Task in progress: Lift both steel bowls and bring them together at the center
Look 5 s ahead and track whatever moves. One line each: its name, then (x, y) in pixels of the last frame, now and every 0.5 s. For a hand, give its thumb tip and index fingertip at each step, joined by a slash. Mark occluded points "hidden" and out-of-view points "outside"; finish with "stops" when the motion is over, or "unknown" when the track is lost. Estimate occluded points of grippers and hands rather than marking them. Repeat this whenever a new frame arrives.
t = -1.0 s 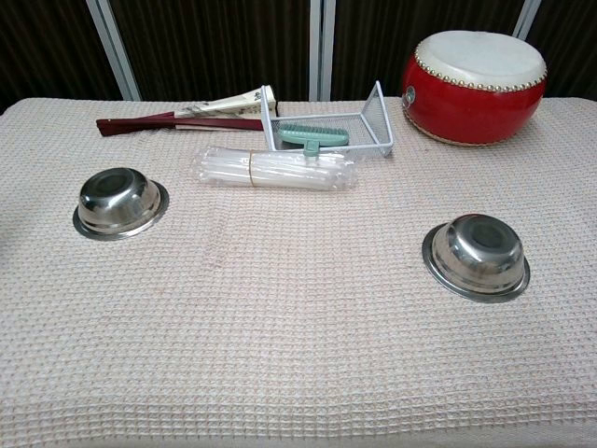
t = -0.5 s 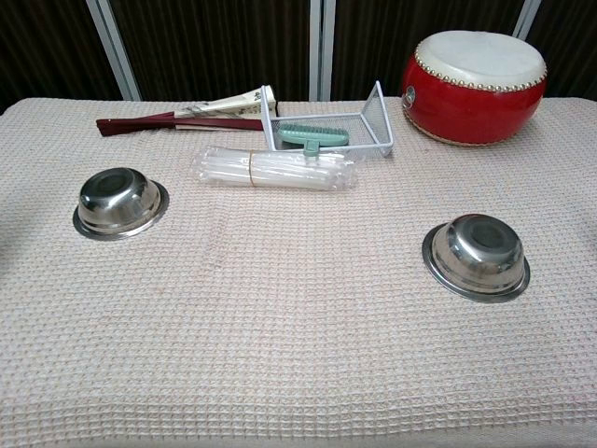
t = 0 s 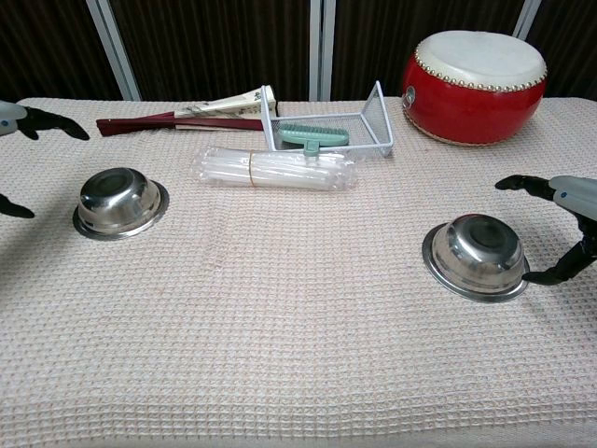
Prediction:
steel bowl: (120, 203) (120, 204) (120, 204) (117, 207) (112, 113) (144, 19) (209, 14) (222, 26) (204, 14) (99, 105) (86, 195)
steel bowl: (477, 258) (471, 254) (467, 248) (463, 242) (483, 159) (450, 47) (336, 7) (294, 17) (306, 11) (412, 109) (507, 243)
left robot hand: (34, 216)/(89, 138) (84, 226)/(139, 158) (92, 230)/(145, 170) (96, 227)/(141, 174) (98, 139)/(122, 70) (140, 23)/(151, 10) (208, 9)/(208, 0) (231, 26)/(222, 0) (211, 4)/(205, 0) (89, 136)/(97, 52) (64, 219)/(110, 159)
right robot hand: (523, 276)/(495, 186) (491, 280)/(466, 198) (483, 278)/(456, 200) (477, 270)/(452, 196) (493, 196)/(487, 109) (446, 66)/(464, 18) (334, 9)/(350, 0) (288, 11)/(308, 0) (307, 6)/(322, 0) (430, 144)/(430, 67) (534, 272)/(508, 189)

